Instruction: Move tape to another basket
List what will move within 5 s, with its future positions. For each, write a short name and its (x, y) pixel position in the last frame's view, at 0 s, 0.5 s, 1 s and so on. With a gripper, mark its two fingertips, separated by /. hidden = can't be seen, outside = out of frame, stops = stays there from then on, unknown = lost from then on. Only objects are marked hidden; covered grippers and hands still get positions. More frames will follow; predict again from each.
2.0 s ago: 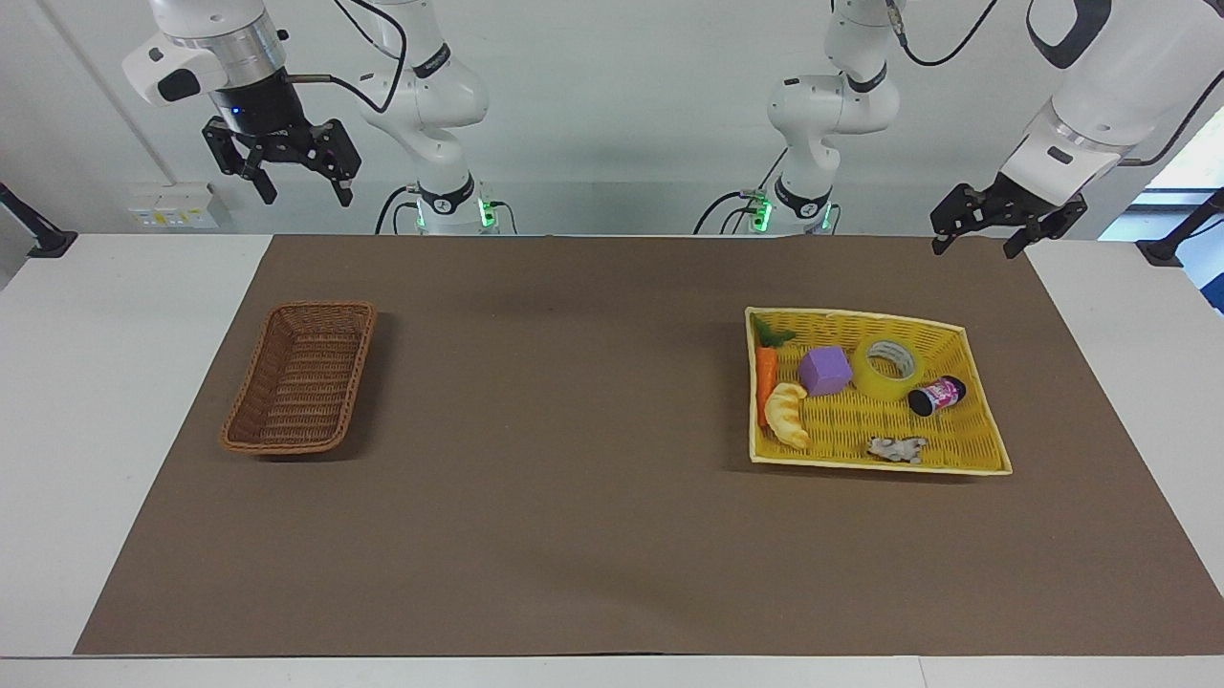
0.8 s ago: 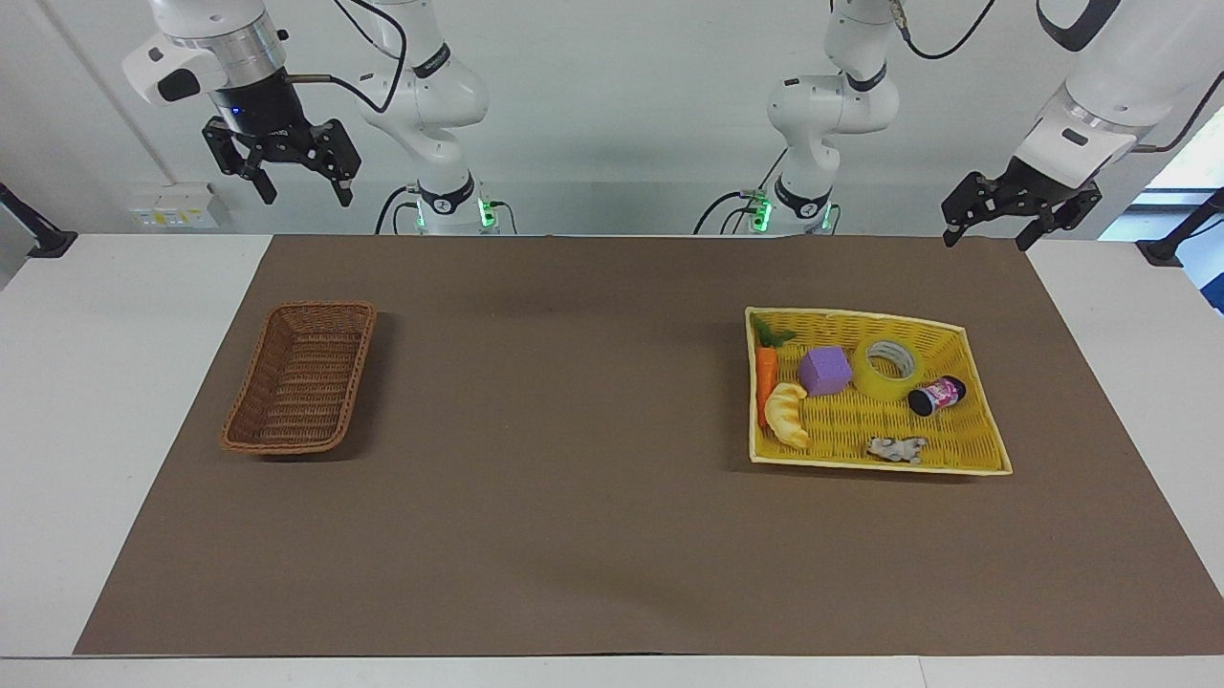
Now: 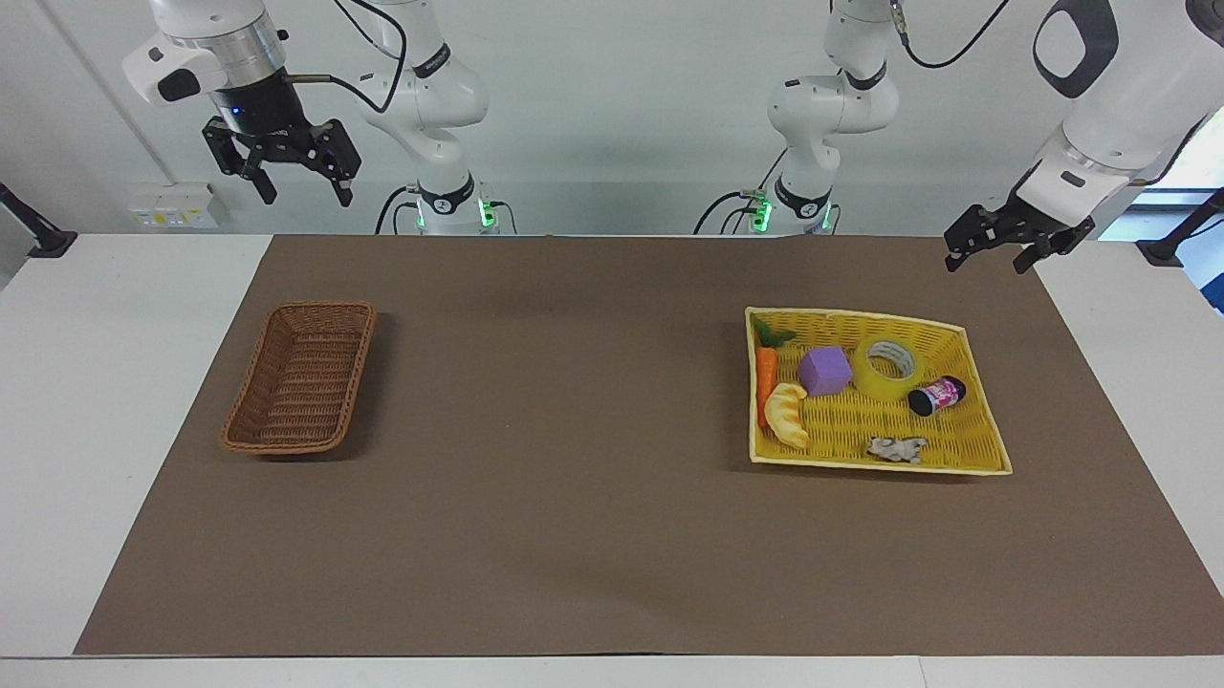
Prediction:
yellow tape roll: (885, 367) (885, 367) (885, 367) (885, 367) (887, 369) (880, 360) (895, 340) (877, 337) (823, 335) (728, 321) (634, 284)
robot's left gripper: (955, 264)/(1018, 265) (947, 304)/(1004, 302) (920, 325)/(971, 322) (891, 348)/(936, 340) (883, 358)/(922, 349) (894, 358)/(905, 356) (913, 345)/(925, 343) (894, 339)/(906, 337) (808, 338)/(821, 336) (701, 310)/(714, 308) (605, 280)/(618, 278)
robot's right gripper: (274, 198)/(345, 200) (274, 198)/(345, 200) (274, 198)/(345, 200) (274, 198)/(345, 200) (274, 198)/(345, 200) (274, 198)/(345, 200) (274, 198)/(345, 200) (274, 198)/(345, 200) (284, 201)/(357, 196) (291, 201)/(363, 192) (351, 233)/(413, 215)

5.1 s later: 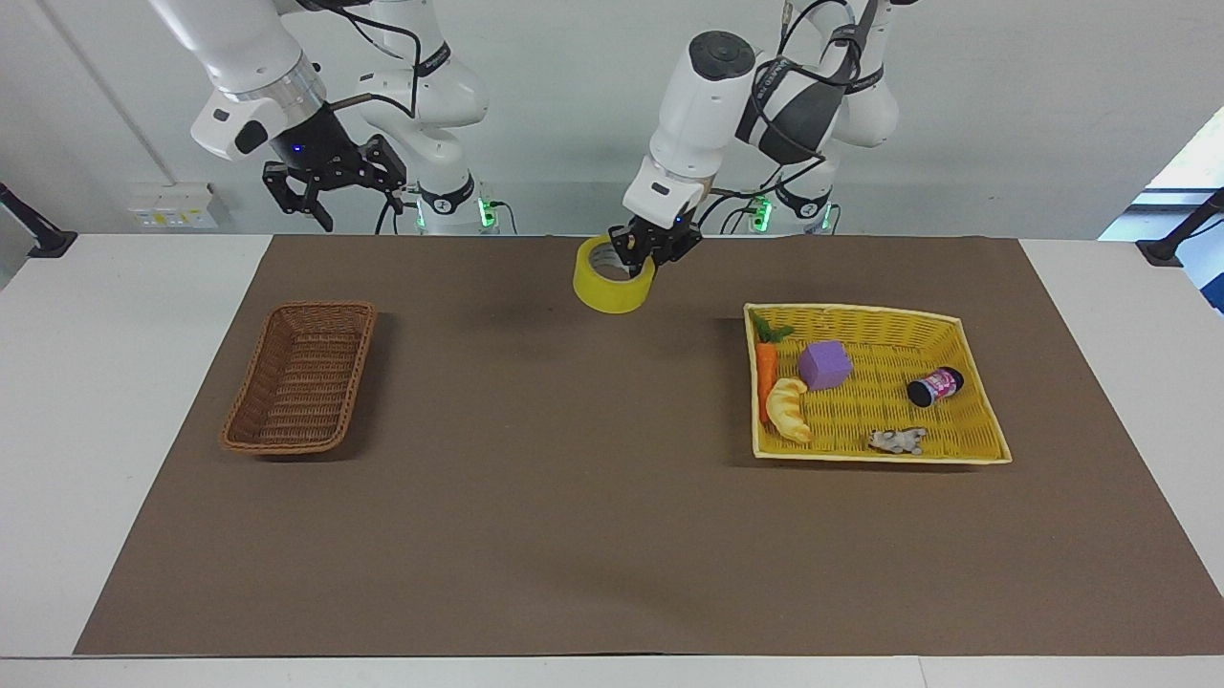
yellow tape roll: (614, 275) (556, 279) (489, 263) (465, 262) (453, 260) (452, 260) (443, 260) (439, 261) stops
robot's left gripper: (588, 284)/(601, 283) (530, 270)/(543, 270) (503, 270)/(516, 270) (480, 268)/(493, 268) (474, 267)/(487, 268) (468, 270)/(481, 270) (460, 267)/(473, 267) (435, 253)/(481, 258) stops
robot's right gripper: (363, 237)/(423, 218) (397, 257)/(449, 237) (400, 263)/(449, 241) (399, 267)/(443, 238) (395, 262)/(436, 231) (396, 270)/(437, 240) (419, 273)/(441, 257) (419, 272)/(424, 268) stops

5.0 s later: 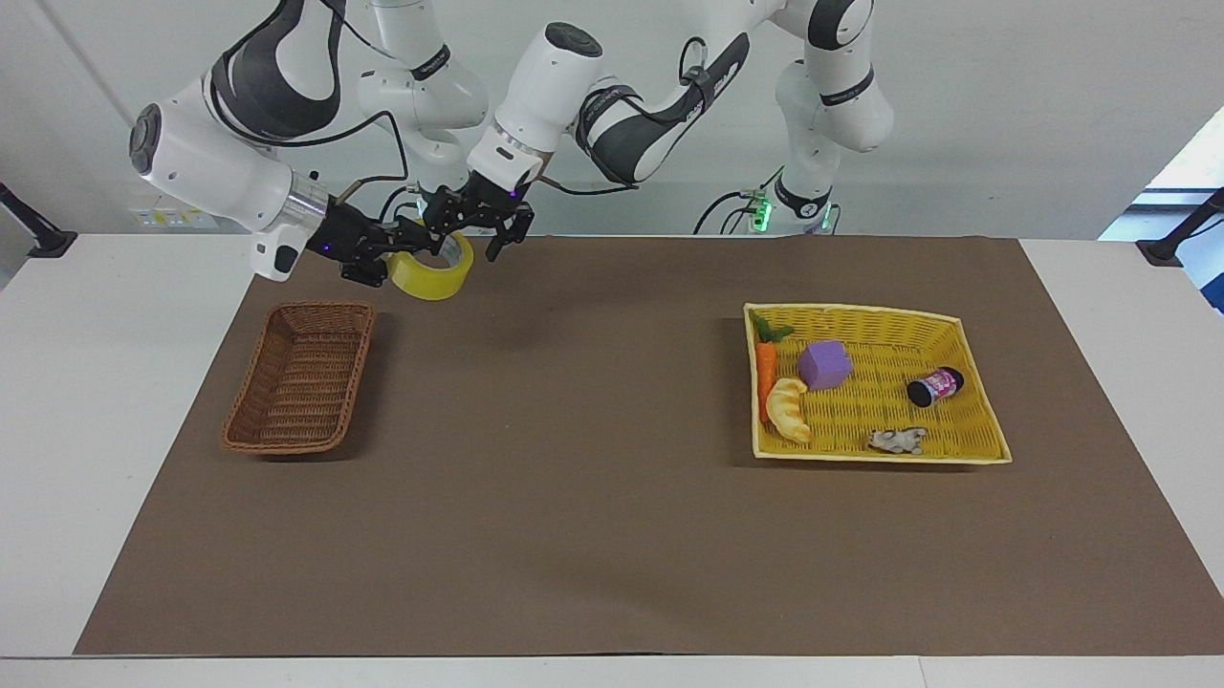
yellow tape roll: (430, 264) (430, 264) (427, 265) (382, 292) (311, 342) (300, 357) (300, 362) (289, 369) stops
robot's left gripper: (433, 251)/(485, 258) (509, 255)/(562, 259) (544, 240)/(596, 244) (641, 286)/(693, 285) (768, 311)/(820, 312) (871, 297)/(930, 301) (917, 264)/(983, 267) (920, 257)/(986, 260) (931, 229)/(1000, 232) stops
robot's right gripper: (422, 271)/(422, 271) (424, 272)/(424, 272) (423, 273)/(423, 273) (340, 314)/(340, 314) (293, 356)/(293, 356) (290, 361)/(290, 361) (286, 367)/(301, 364) (251, 372)/(299, 361) (244, 367)/(301, 353) (312, 328)/(375, 323) (278, 251)/(347, 252)

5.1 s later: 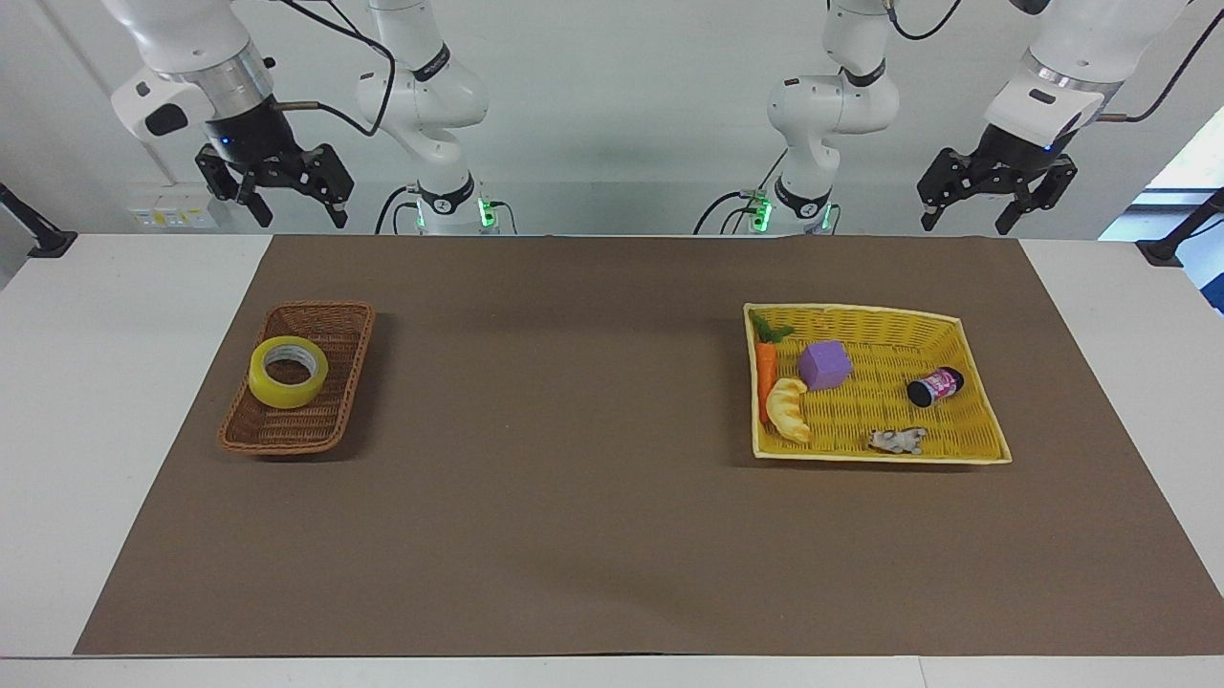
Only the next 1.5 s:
robot's right gripper: (272, 230)/(341, 231) (259, 187)/(330, 189) (248, 188)/(322, 191) (261, 182)/(334, 183)

